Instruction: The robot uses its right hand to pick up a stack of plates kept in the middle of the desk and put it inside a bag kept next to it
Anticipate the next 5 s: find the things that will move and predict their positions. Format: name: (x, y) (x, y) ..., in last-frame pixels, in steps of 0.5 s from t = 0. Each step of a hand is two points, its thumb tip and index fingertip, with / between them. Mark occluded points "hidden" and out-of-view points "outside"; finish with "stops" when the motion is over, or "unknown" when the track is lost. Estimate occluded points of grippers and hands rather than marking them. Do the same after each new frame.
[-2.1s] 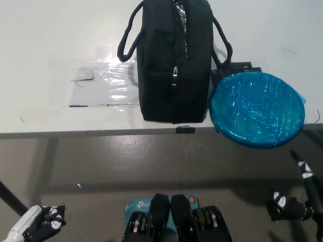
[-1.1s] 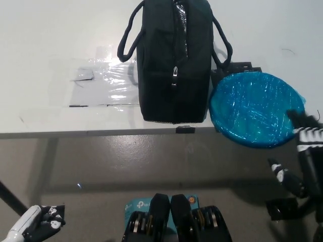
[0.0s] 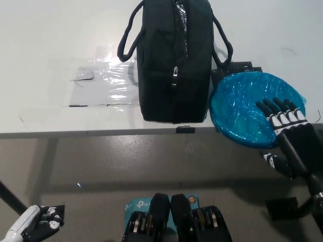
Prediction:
blue plastic-wrapped stack of plates: (257, 109) (257, 109) (258, 99) (258, 97) (259, 99) (263, 97) (269, 94) (278, 83) (302, 74) (314, 61) (302, 28)
left robot hand: (63, 223)/(62, 209) (65, 222)/(63, 207) (65, 222)/(64, 206) (65, 224)/(64, 208) (64, 225)/(64, 210) (64, 227)/(63, 211) (63, 229)/(63, 212) (68, 231)/(67, 214) stops
right robot hand: (261, 152)/(257, 103) (250, 170)/(241, 124) (266, 140)/(263, 95) (272, 129)/(270, 89) (269, 134)/(265, 100) (272, 128)/(269, 102) (275, 124)/(275, 106) (280, 113)/(288, 97) (310, 100)/(322, 83) (322, 91)/(322, 77) outside

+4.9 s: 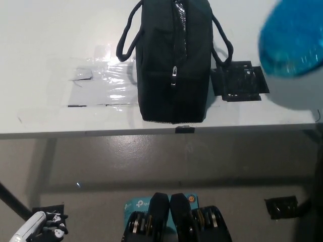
blue plastic-wrapped stack of plates: (302, 28) hidden (168, 0) (168, 14) (195, 0) (190, 0) (191, 3) (191, 17) (185, 31) (181, 11) (184, 9)
left robot hand: (68, 232)/(67, 216) (63, 233)/(62, 217) (63, 236)/(61, 220) (63, 238)/(60, 222) (62, 241)/(60, 226) (61, 241)/(59, 228) (62, 241)/(60, 228) (64, 241)/(64, 229) (67, 241)/(67, 230) (68, 241)/(68, 232) (67, 241)/(68, 233)
right robot hand: outside outside (203, 0)/(222, 0) (195, 0)/(212, 0) (217, 0)/(232, 0) (212, 0)/(227, 0) (210, 0)/(226, 0) (207, 3)/(221, 1) (192, 15)/(204, 6) (176, 4)/(194, 1) (174, 0)/(194, 0)

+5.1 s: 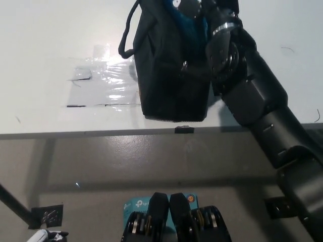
blue plastic-wrapped stack of plates: (185, 11) (188, 21) (191, 21) (191, 20) (190, 23) (192, 39) (188, 43) (180, 29) (195, 32) stops
left robot hand: (67, 241)/(68, 233) (69, 241)/(70, 236) (69, 241)/(70, 240) outside outside outside outside outside outside outside outside
right robot hand: (175, 0)/(194, 0) (182, 1)/(197, 0) (191, 0)/(205, 0) (193, 0)/(207, 0) (195, 4)/(209, 1) (195, 39)/(209, 21) (193, 50)/(206, 29) (173, 33)/(205, 0) (194, 0)/(222, 0) (228, 21)/(268, 0) (266, 129)/(298, 94)

